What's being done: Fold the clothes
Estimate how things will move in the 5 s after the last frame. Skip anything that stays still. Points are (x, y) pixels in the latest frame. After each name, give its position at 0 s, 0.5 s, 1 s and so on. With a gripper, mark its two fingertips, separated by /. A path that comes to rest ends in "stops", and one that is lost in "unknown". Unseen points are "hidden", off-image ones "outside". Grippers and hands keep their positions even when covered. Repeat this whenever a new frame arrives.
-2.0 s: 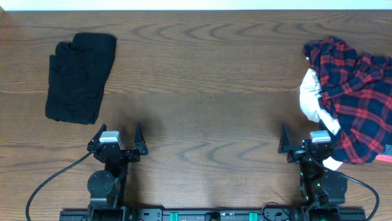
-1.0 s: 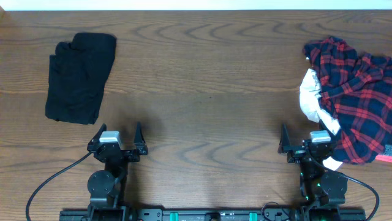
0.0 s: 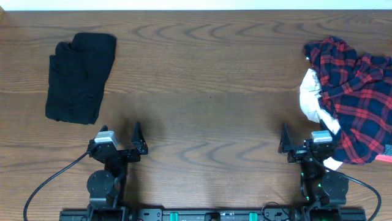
red and navy plaid shirt: (356, 97) (356, 97) (356, 97) (356, 97) (356, 97) (356, 97) (356, 97) (356, 97) (356, 97) (357, 89) (359, 86)
robot's left gripper: (106, 127)/(138, 126) (99, 122)/(132, 119) (102, 116)/(135, 110) stops
robot's right gripper: (284, 125)/(318, 121) (295, 114)/(332, 112) (289, 100)/(324, 99) (302, 80)/(338, 84) (345, 52)/(376, 66) (354, 65)/(376, 83) (354, 63)/(373, 79) (357, 74)/(363, 80) (364, 72)/(364, 72) (343, 15)/(343, 15) (365, 2)/(365, 2)

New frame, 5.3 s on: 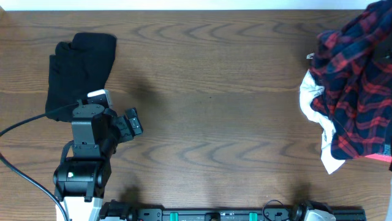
red and navy plaid shirt: (360, 84) (337, 70) (306, 79) (280, 83) (261, 85) (252, 90) (248, 95) stops
robot's left gripper: (103, 117)/(136, 111) (103, 117)/(136, 111) (103, 119)/(136, 112) (103, 118)/(136, 112) (103, 118)/(136, 112) (101, 105)/(135, 99) (131, 88)/(158, 85) (151, 82)/(175, 82) (154, 81)/(177, 82) (156, 83)/(179, 82) (158, 77)/(178, 77)
robot's right gripper: outside outside (197, 44)/(197, 44) (180, 62)/(180, 62) (148, 80)/(157, 65) (162, 84)/(182, 61) (257, 58)/(292, 57) (290, 83)/(323, 91) (290, 101)/(322, 110) (288, 112)/(320, 120) (286, 120)/(317, 129)

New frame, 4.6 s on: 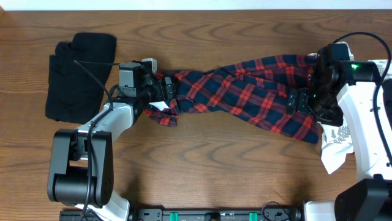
red and navy plaid shirt: (248, 95) (248, 95) (248, 95) (244, 92) (235, 87) stops
robot's left gripper: (156, 83)/(179, 82) (160, 77)/(177, 77) (165, 78)/(170, 78) (164, 59)/(165, 59) (154, 52)/(154, 52) (154, 54)/(154, 54) (154, 59)/(155, 59) (154, 62)/(155, 62) (155, 71)/(155, 71) stops
robot's right gripper: (288, 113)/(320, 122) (285, 123)/(316, 132) (285, 124)/(316, 133) (286, 126)/(315, 135) (273, 131)/(301, 134) (262, 134)/(289, 138) (274, 113)/(295, 123) (277, 119)/(296, 123) (282, 113)/(302, 116) (275, 119)/(294, 122) (281, 119)/(288, 120)

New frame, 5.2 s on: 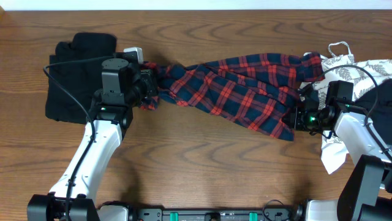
red and navy plaid shirt: (235, 88) (231, 84) (224, 79) (223, 78) (224, 83) (232, 95) (236, 102) (233, 98) stops
robot's left gripper: (155, 71)/(155, 71) (153, 61)/(153, 61) (142, 53)/(143, 53) (138, 50)/(139, 50) (129, 57)/(130, 57) (111, 77)/(112, 77) (143, 37)/(144, 37) (147, 53)/(159, 52) (133, 74)/(161, 71) (129, 83)/(158, 80) (129, 85)/(158, 82)
robot's right gripper: (284, 119)/(285, 120) (285, 101)/(285, 101) (312, 57)/(312, 57) (320, 56)/(320, 56) (328, 69)/(328, 69) (356, 77)/(356, 77) (338, 37)/(338, 37) (298, 51)/(317, 56) (297, 83)/(324, 94) (324, 99)/(324, 99) (327, 117)/(327, 117)

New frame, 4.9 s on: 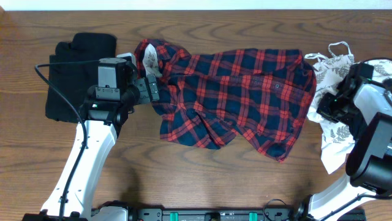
white leaf-print garment: (341, 103) (359, 103) stops
dark garment with pink waistband: (374, 122) hidden hidden hidden hidden (386, 122) stops
robot's left gripper: (129, 85)/(158, 81) (129, 87)/(158, 84) (129, 89)/(158, 85) (131, 90)/(160, 90) (138, 85)/(165, 88) (140, 82)/(166, 87) (153, 82)/(154, 82) (151, 66)/(151, 66) stops
robot's right gripper: (325, 117)/(325, 117) (352, 123)/(352, 123) (334, 101)/(342, 108) (310, 112)/(326, 123) (296, 131)/(312, 142) (291, 135)/(307, 148) (291, 136)/(306, 148) (290, 140)/(306, 152) (289, 134)/(303, 144) (283, 130)/(295, 138) (280, 129)/(284, 132)

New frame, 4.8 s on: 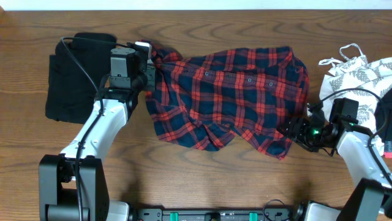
red and navy plaid shirt: (225, 98) (225, 98) (225, 97) (228, 95) (230, 94) (229, 95) (229, 95) (229, 95) (229, 95) (229, 94) (231, 87)
robot's right gripper: (279, 129)/(291, 137) (284, 116)/(284, 116) (295, 88)/(295, 88) (312, 71)/(312, 71) (304, 64)/(304, 64) (272, 109)/(272, 109) (269, 85)/(292, 88) (285, 52)/(312, 54) (281, 49)/(302, 49) (279, 56)/(293, 57) (288, 38)/(288, 38)

